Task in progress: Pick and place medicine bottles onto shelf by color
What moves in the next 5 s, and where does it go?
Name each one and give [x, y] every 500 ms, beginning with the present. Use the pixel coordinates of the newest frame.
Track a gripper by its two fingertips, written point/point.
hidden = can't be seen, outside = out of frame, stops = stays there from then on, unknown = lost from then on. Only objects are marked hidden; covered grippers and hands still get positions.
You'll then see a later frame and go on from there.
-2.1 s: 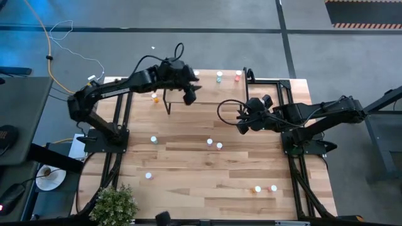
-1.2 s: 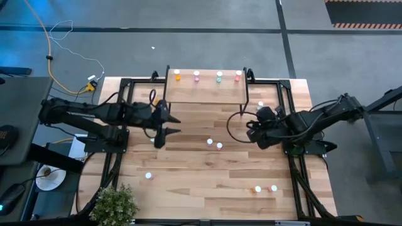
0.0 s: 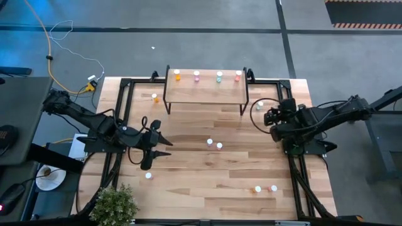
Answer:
robot's right gripper: [271, 108]/[277, 106] [271, 107]/[277, 107] [268, 106]/[274, 105] [268, 99]/[273, 99] [268, 95]/[274, 95] [267, 97]/[273, 97] [266, 103]/[272, 102] [265, 107]/[272, 106] [259, 108]/[265, 108] stops

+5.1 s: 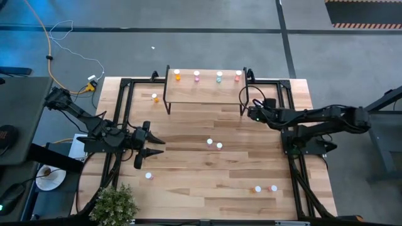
teal medicine bottle with white cap: [259, 105] [259, 105] [259, 105] [258, 105] hidden hidden [257, 104] [260, 95] [257, 86] [243, 86] [229, 86]
robot's right gripper: [257, 106]/[263, 106] [258, 104]/[264, 105] [260, 104]/[263, 104] [259, 105]/[262, 105] [259, 104]/[262, 104] [259, 102]/[263, 102] [260, 99]/[264, 100] [260, 93]/[263, 93] [258, 81]/[262, 81] [242, 83]/[245, 81] [226, 87]/[229, 86]

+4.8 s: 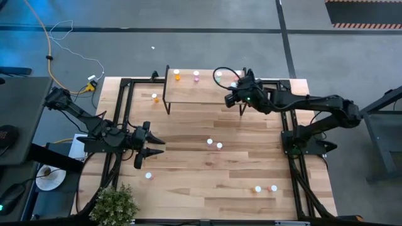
teal medicine bottle with white cap: [233, 87] [222, 85] [219, 87] [219, 87] [219, 88] [219, 88] [219, 88] [219, 88] [219, 88] hidden hidden
robot's right gripper: [231, 87]/[234, 85] [220, 86]/[223, 84] [217, 88]/[221, 86] [216, 90]/[219, 88] [217, 87]/[220, 85] [217, 88]/[220, 86] [217, 88]/[220, 86] [217, 88]/[221, 85] [216, 88]/[221, 85] [216, 87]/[221, 83] [215, 84]/[221, 81]

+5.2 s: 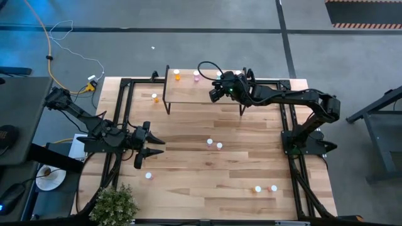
robot's left gripper: [165, 144]/[164, 152] [165, 144]/[164, 152] [165, 139]/[165, 146] [162, 143]/[162, 150] [164, 144]/[165, 151] [166, 155]/[166, 162] [158, 176]/[156, 182] [155, 184]/[150, 191] [150, 170]/[148, 178] stops
robot's right gripper: [214, 83]/[220, 80] [219, 77]/[225, 74] [226, 87]/[232, 83] [229, 97]/[234, 92] [231, 103]/[237, 98] [234, 106]/[240, 101] stops

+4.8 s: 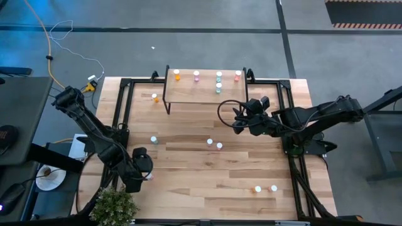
purple medicine bottle with white cap: [150, 176] [150, 176] [150, 176] [150, 176] [150, 176] [150, 176] [150, 176] [152, 174] [161, 161] [175, 138] [184, 102]
robot's left gripper: [148, 170]/[147, 180] [148, 170]/[147, 180] [150, 169]/[149, 179] [149, 170]/[149, 180] [148, 170]/[148, 180] [150, 170]/[150, 180] [150, 172]/[150, 178] [152, 173]/[152, 178] [163, 160]/[163, 165] [175, 135]/[175, 140] [183, 100]/[184, 105]

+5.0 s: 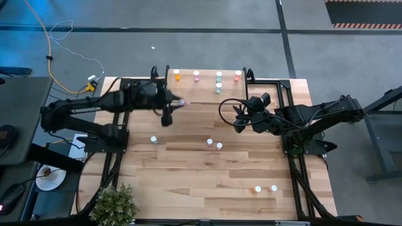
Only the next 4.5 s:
purple medicine bottle with white cap: [184, 102] [192, 80] [193, 83] stops
robot's left gripper: [183, 100]/[184, 105] [191, 78]/[191, 83] [195, 82]/[196, 87] [196, 84]/[196, 89] [196, 85]/[196, 90] [195, 84]/[195, 88] [195, 84]/[196, 89] [196, 84]/[196, 89] [196, 83]/[196, 88] [196, 79]/[197, 87]

